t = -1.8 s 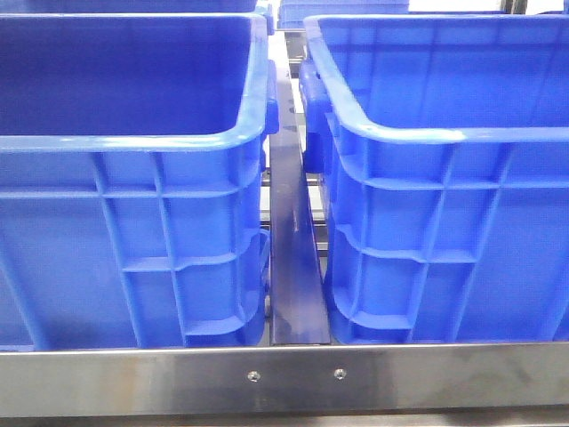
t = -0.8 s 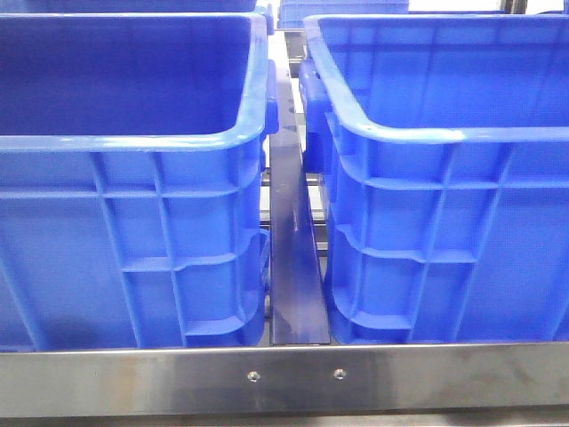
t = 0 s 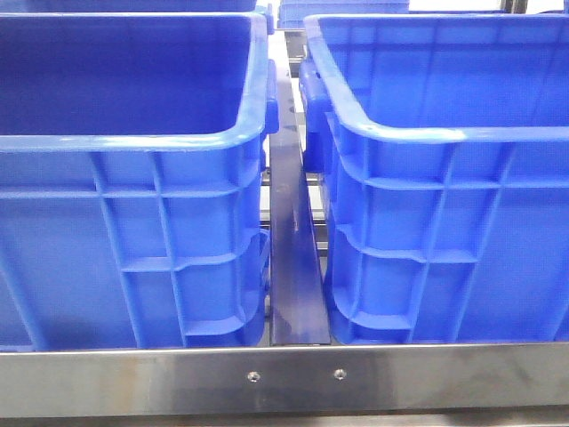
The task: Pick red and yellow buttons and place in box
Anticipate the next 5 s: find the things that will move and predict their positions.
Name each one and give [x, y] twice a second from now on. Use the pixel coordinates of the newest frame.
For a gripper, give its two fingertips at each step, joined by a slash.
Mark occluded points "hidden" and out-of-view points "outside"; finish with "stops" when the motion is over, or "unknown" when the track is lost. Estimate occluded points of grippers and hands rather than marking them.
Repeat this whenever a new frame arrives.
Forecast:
yellow push button: hidden hidden hidden [31, 95] [173, 21] [235, 9] [251, 7] [251, 7] [251, 7] [251, 7] [259, 3]
left gripper: outside outside outside [13, 124]/[34, 105] [153, 53]/[176, 33] [216, 40]/[239, 20] [231, 38]/[254, 18] [231, 38]/[254, 18] [231, 38]/[254, 18] [231, 38]/[254, 18] [220, 23]/[259, 9]

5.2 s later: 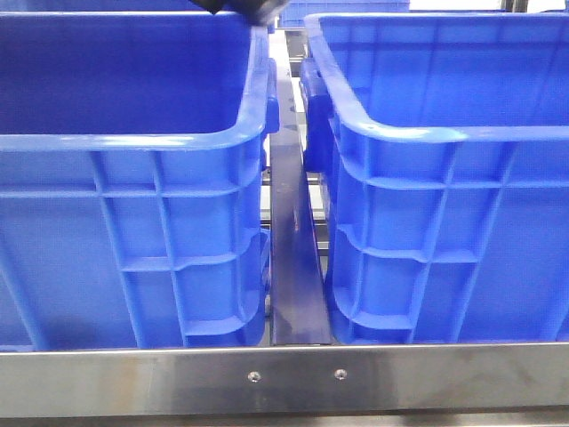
yellow push button: [265, 0] [455, 0] [461, 85] [461, 111] [460, 121] stops
left gripper: [213, 12]/[261, 4] [214, 16]/[258, 0] [214, 16]/[258, 0] [214, 16]/[258, 0] [214, 16]/[258, 0] [214, 16]/[258, 0] outside outside outside [71, 32]/[78, 20] [78, 147]/[101, 142]
right gripper: outside outside [444, 85]/[480, 83] [442, 94]/[479, 94] [441, 106]/[478, 106] [439, 113]/[477, 113] outside outside outside outside outside

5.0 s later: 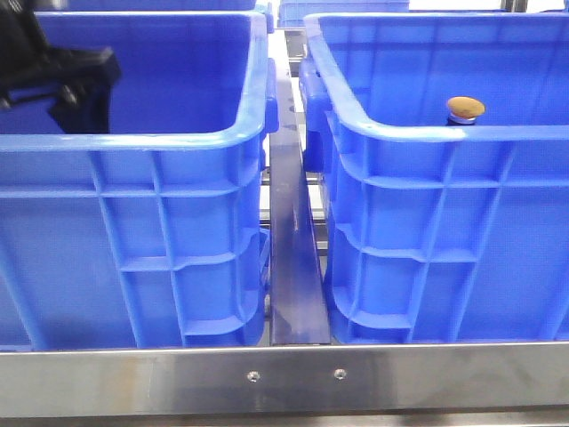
red push button: hidden hidden hidden [130, 59] [233, 20] [277, 4] [282, 3] [286, 3] [491, 11] [565, 93] [558, 107]
left gripper: [78, 147]/[101, 142] [105, 189]/[128, 180] [110, 196]/[130, 185] [110, 96]/[139, 82] [216, 50]/[243, 32] [261, 31]/[289, 12] [265, 31]/[294, 11] [269, 30]/[297, 11] [271, 0]/[313, 7] stops
right gripper: outside outside outside outside outside outside outside [300, 0]/[311, 11] outside outside [541, 97]/[567, 98]

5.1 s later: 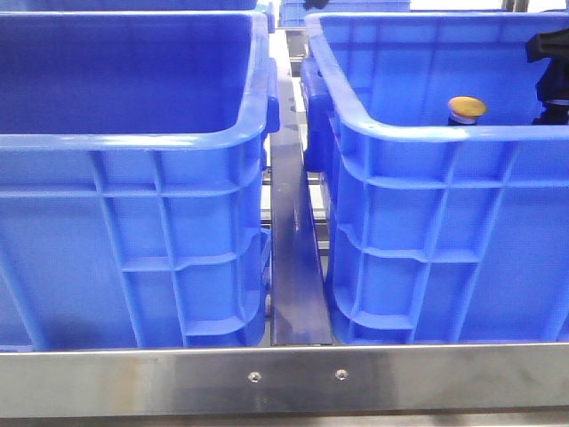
red push button: [557, 110] [557, 120] [556, 127] stops
right gripper: [541, 97]/[567, 98] [532, 107]/[567, 110] [525, 116]/[567, 119] outside outside outside outside outside outside outside outside

